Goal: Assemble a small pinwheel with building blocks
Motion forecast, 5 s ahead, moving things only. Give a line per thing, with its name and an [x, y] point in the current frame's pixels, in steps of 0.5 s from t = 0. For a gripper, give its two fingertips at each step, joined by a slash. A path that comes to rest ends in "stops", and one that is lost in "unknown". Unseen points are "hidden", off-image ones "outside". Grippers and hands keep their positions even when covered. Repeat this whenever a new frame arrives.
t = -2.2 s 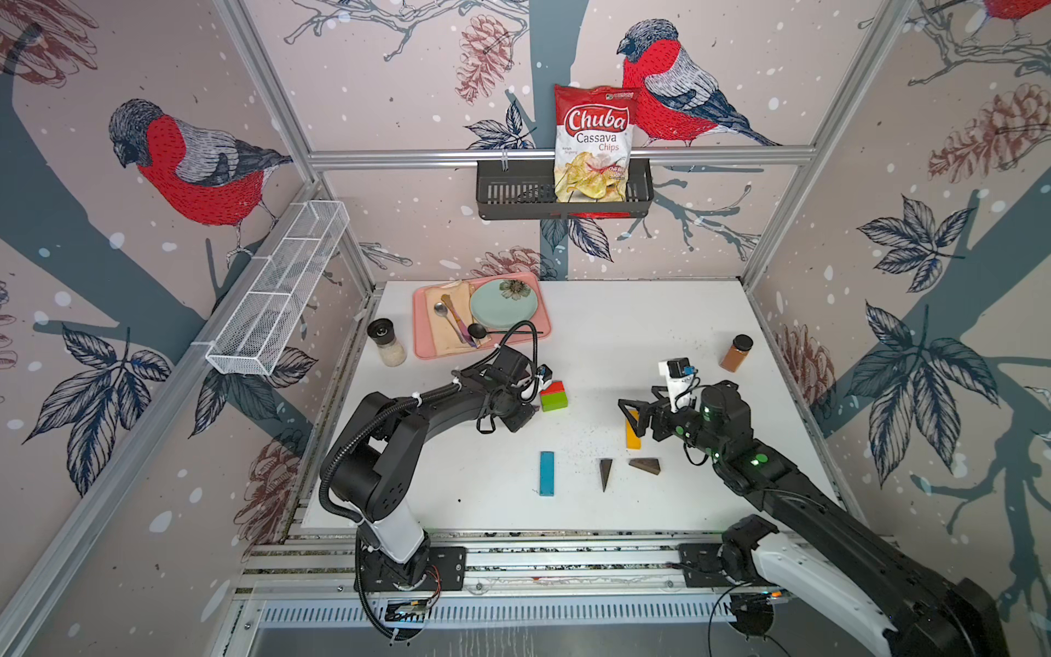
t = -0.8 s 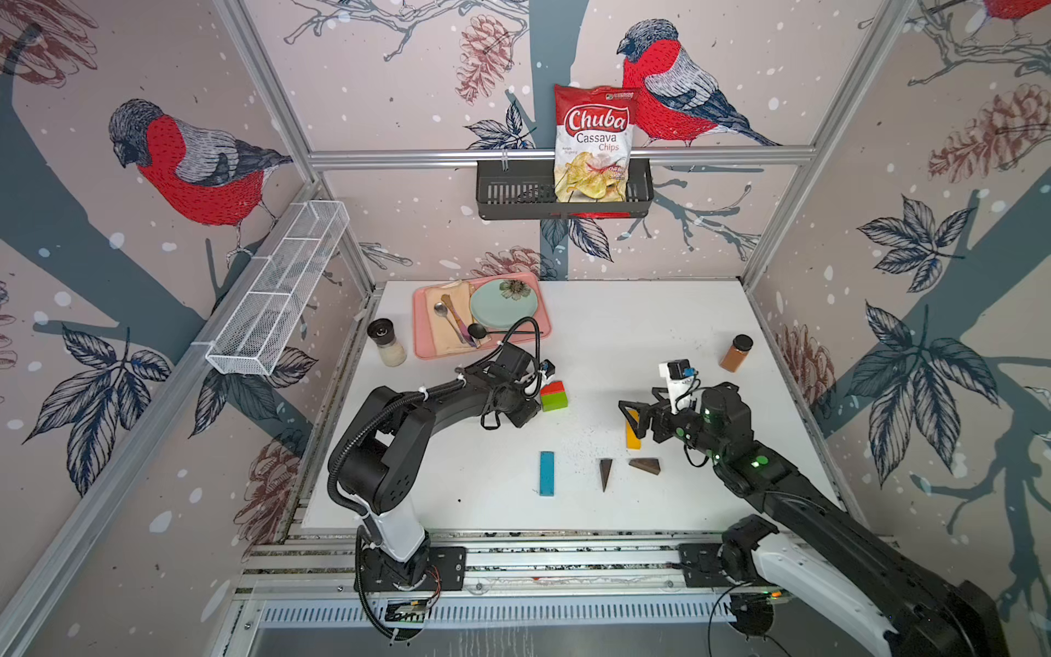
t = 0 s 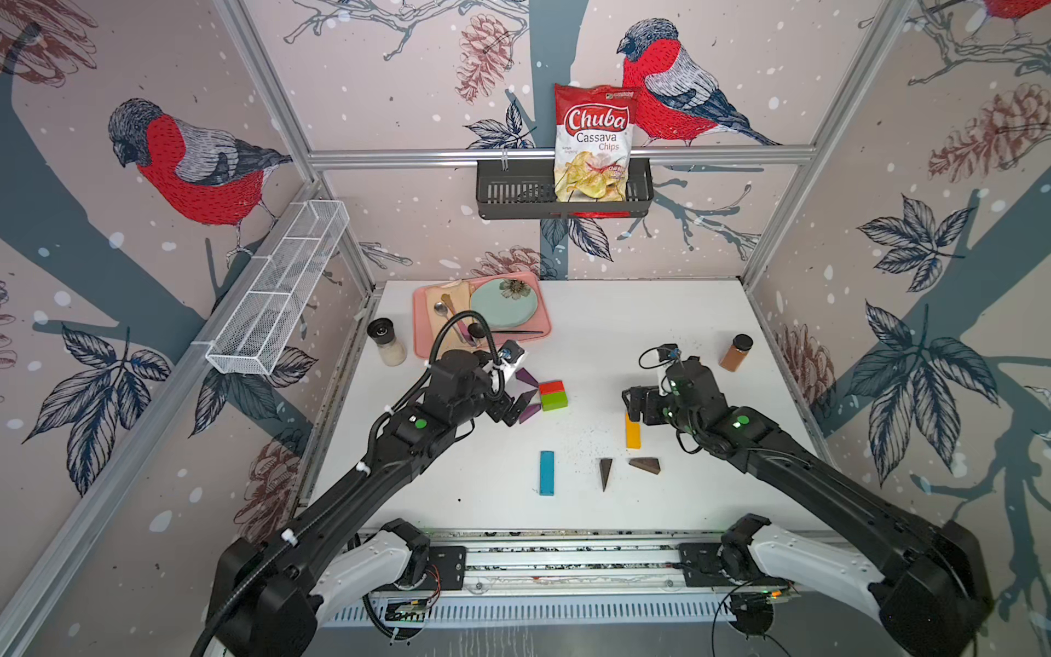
robot's left gripper: [503, 360]/[534, 391] [500, 384]/[531, 418] [474, 372]/[511, 405] [475, 383]/[511, 414] [485, 394]/[518, 429] stops
robot's right gripper: [623, 395]/[659, 392] [596, 458]/[631, 453] [593, 385]/[628, 371] [627, 436]/[624, 402] [621, 471]/[609, 445] [616, 471]/[602, 447] [610, 470]/[597, 450] [611, 470]/[599, 449] [616, 476]/[602, 454] stops

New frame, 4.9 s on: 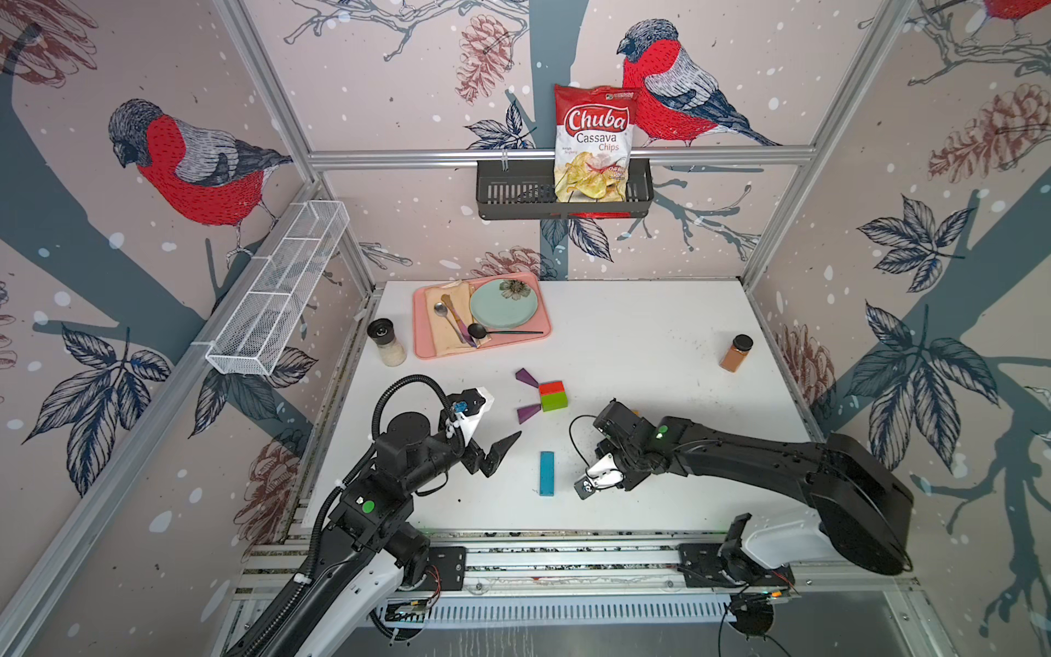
robot's left gripper: [488, 396]/[519, 432] [487, 396]/[519, 432] [487, 395]/[520, 431] [487, 395]/[519, 430] [487, 392]/[520, 425] [490, 389]/[524, 415] stops
robot's right gripper: [610, 475]/[599, 457] [610, 476]/[600, 459] [609, 475]/[601, 462] [605, 471]/[599, 461] [606, 435]/[601, 424] [606, 382]/[603, 373] [589, 360]/[586, 352] [578, 366]/[573, 358] [578, 373]/[573, 365] stops

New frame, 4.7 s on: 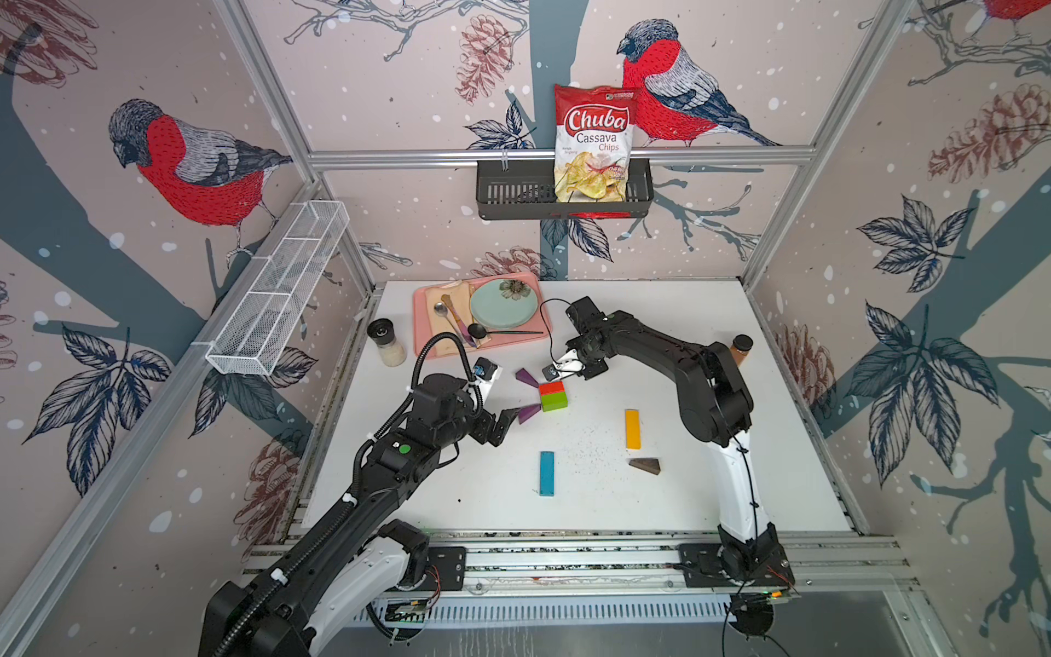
robot's right gripper: [576, 373]/[572, 365] [576, 375]/[569, 363] [575, 373]/[567, 358] [577, 371]/[569, 355] [577, 369]/[569, 353] [578, 363]/[575, 345] [577, 335]/[582, 327] [577, 352]/[583, 344] [575, 355]/[580, 347] stops

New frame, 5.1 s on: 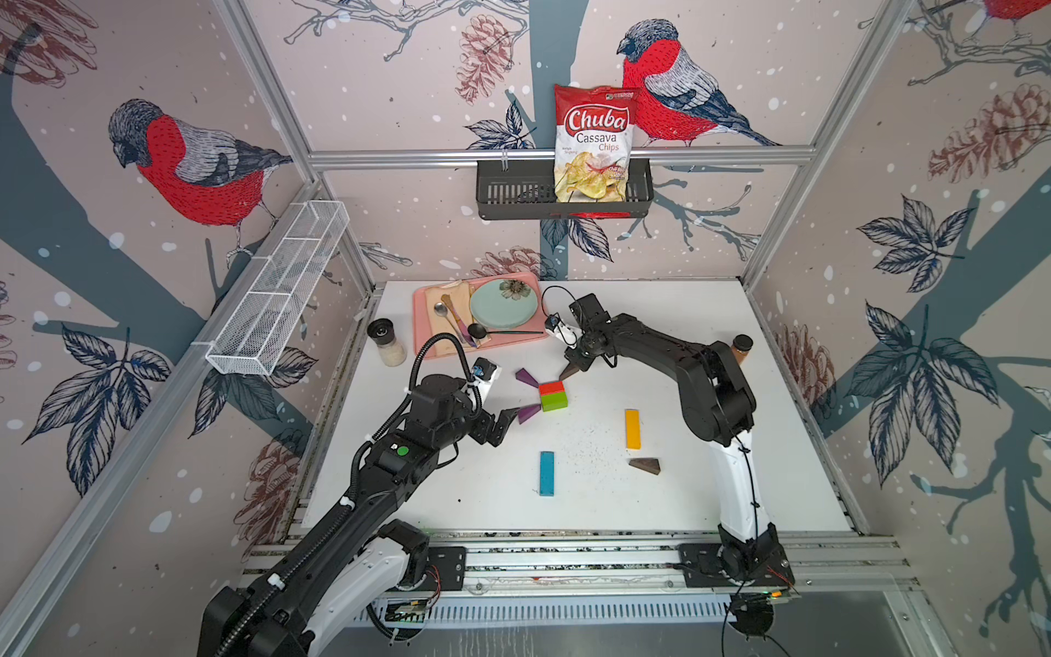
robot's left gripper: [483, 385]/[518, 409] [484, 385]/[518, 410] [483, 385]/[518, 410] [491, 386]/[523, 414] [517, 406]/[540, 446] [525, 411]/[546, 454] [524, 410]/[546, 453] stops
robot's right gripper: [568, 359]/[573, 351] [566, 360]/[571, 352] [567, 351]/[573, 343] [594, 363]/[609, 347] [646, 395]/[658, 374] [645, 458]/[655, 437] [648, 471]/[657, 452] [649, 475]/[657, 458] [648, 473]/[654, 459] [649, 472]/[653, 462] [644, 465]/[648, 455]

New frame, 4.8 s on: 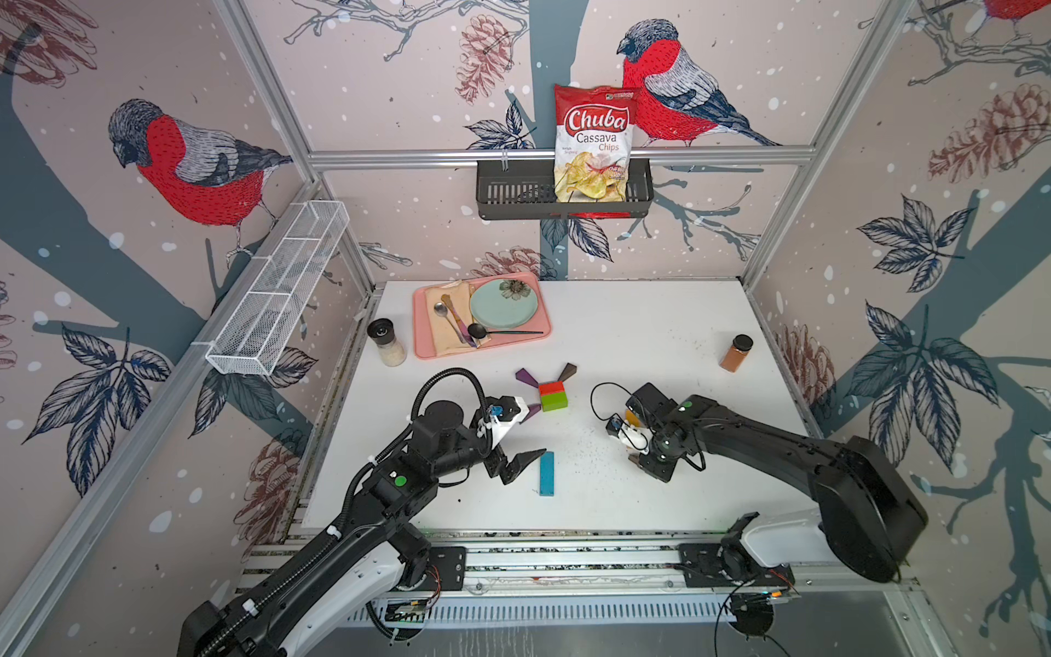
dark brown wedge block: [645, 463] [637, 450] [613, 410] [596, 393] [586, 396] stops
robot's left gripper: [522, 407]/[544, 450] [516, 402]/[541, 442] [480, 385]/[516, 412] [468, 384]/[506, 406] [468, 384]/[506, 406] [468, 384]/[506, 406] [467, 383]/[506, 405] [468, 383]/[506, 405] [468, 383]/[506, 405] [477, 387]/[508, 406] [529, 437]/[552, 445]
robot's right gripper: [647, 470]/[651, 460] [639, 459]/[643, 449] [614, 411]/[616, 401] [598, 398]/[599, 389] [589, 402]/[589, 393] [586, 403]/[587, 394] [585, 403]/[586, 394] [585, 403]/[586, 391] [586, 414]/[589, 378] [607, 393]/[623, 353] [628, 370]/[665, 358]

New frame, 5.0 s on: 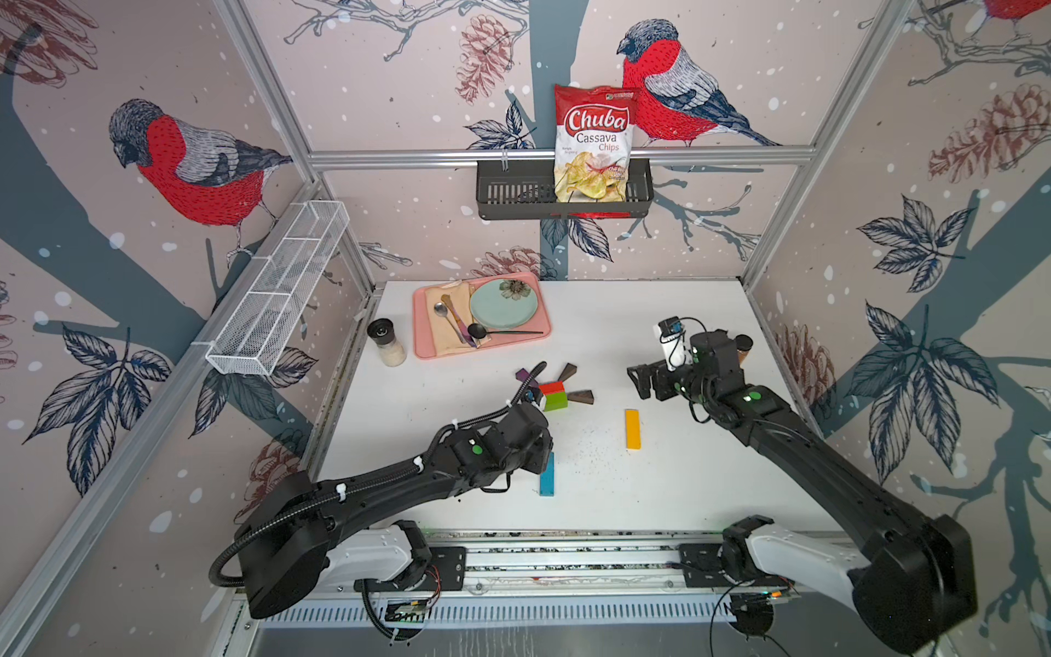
blue rectangular block: [547, 473] [547, 473] [547, 473] [557, 460] [560, 443] [561, 434] stops
robot's left gripper: [529, 437]/[552, 445] [537, 464]/[556, 466] [540, 470]/[556, 472] [553, 457]/[566, 459] [551, 440]/[564, 439] [557, 433]/[570, 431] [552, 431]/[564, 429] [552, 429]/[565, 426] stops
robot's right gripper: [628, 370]/[665, 358] [637, 372]/[676, 366] [642, 369]/[680, 365] [643, 366]/[681, 363] [656, 362]/[695, 363] stops

